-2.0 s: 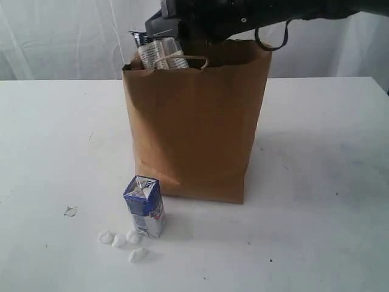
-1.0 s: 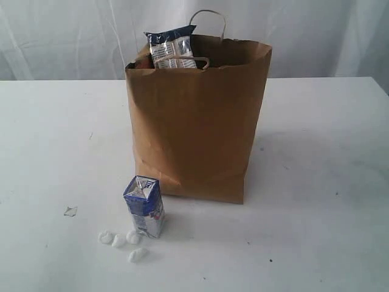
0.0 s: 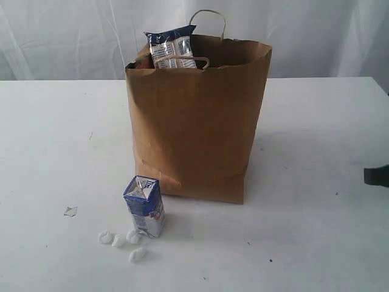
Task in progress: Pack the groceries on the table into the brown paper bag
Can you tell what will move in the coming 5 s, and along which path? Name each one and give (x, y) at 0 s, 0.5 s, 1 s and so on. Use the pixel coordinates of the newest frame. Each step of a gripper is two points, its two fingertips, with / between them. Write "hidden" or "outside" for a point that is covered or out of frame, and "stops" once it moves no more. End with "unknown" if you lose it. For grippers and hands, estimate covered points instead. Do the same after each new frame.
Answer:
small blue and white carton: (145, 206) (145, 206) (145, 206) (145, 206) (145, 206) (145, 206) (145, 206) (143, 204) (132, 192) (108, 157) hidden
robot's left gripper: outside outside (90, 227)/(92, 226) outside (47, 192)/(48, 193) (96, 150)/(117, 175) (113, 184)/(150, 221) (127, 181)/(168, 201) (126, 183)/(150, 194) (84, 119)/(113, 127) outside
robot's right gripper: outside (386, 133)/(386, 133) outside outside outside outside outside outside outside outside outside

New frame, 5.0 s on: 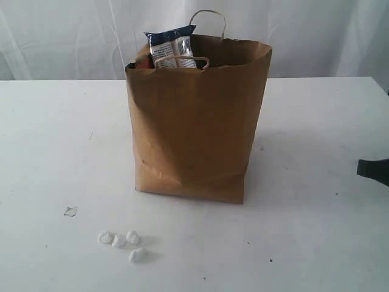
small blue and white carton: hidden (182, 0) (196, 44) hidden hidden hidden hidden hidden hidden hidden hidden
robot's left gripper: outside outside (188, 40)/(211, 39) (191, 52)/(216, 55) (193, 30)/(229, 37) outside outside outside outside outside outside
robot's right gripper: outside outside outside outside outside outside outside outside outside (348, 132)/(348, 132) (183, 241)/(183, 241)

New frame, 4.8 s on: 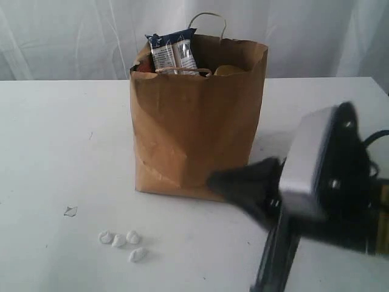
robot's right gripper: (213, 177)/(213, 177) (143, 223)/(143, 223) (123, 187)/(123, 186) (156, 159)/(156, 159) (100, 245)/(100, 245) (107, 228)/(107, 228) (115, 227)/(115, 227) (144, 191)/(144, 191) (119, 251)/(119, 251) (100, 251)/(113, 218) (121, 244)/(136, 219)

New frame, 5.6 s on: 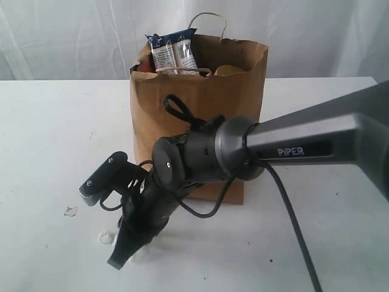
small white garlic clove: (138, 255) (138, 255) (138, 255) (138, 255) hidden hidden hidden hidden (137, 255) (53, 213) hidden
robot's right gripper: (127, 238)/(135, 225) (123, 239)/(125, 236) outside (142, 19)/(167, 0) (117, 77)/(133, 71) (99, 274)/(99, 271) (137, 279)/(141, 242) (137, 271)/(142, 242) (144, 262)/(145, 259) (67, 227)/(70, 224) (54, 74)/(56, 72)

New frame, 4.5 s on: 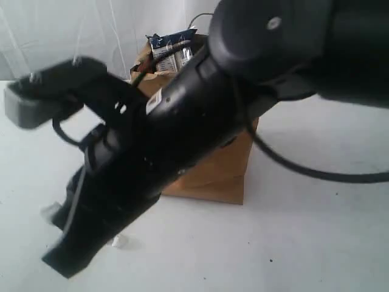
robot's right gripper: (67, 227)/(70, 224) (54, 74)/(56, 72) outside outside (171, 63)/(192, 49) (195, 14)/(196, 14) (229, 28)/(229, 28) (175, 65)/(175, 65) (72, 214)/(72, 214) outside/(117, 262) (110, 254)/(123, 226)

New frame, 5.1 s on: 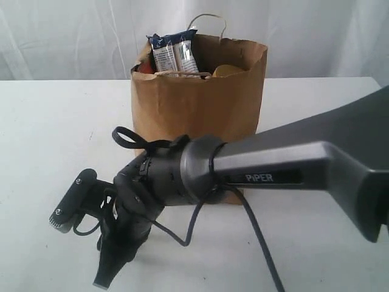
robot's right gripper: (112, 253)/(123, 229) (119, 236)/(122, 231) (98, 25)/(103, 19) outside (171, 39)/(193, 27) outside (32, 154)/(32, 154) (80, 265)/(90, 231) (97, 246)/(112, 222) (107, 237)/(108, 235) (104, 228)/(105, 226)

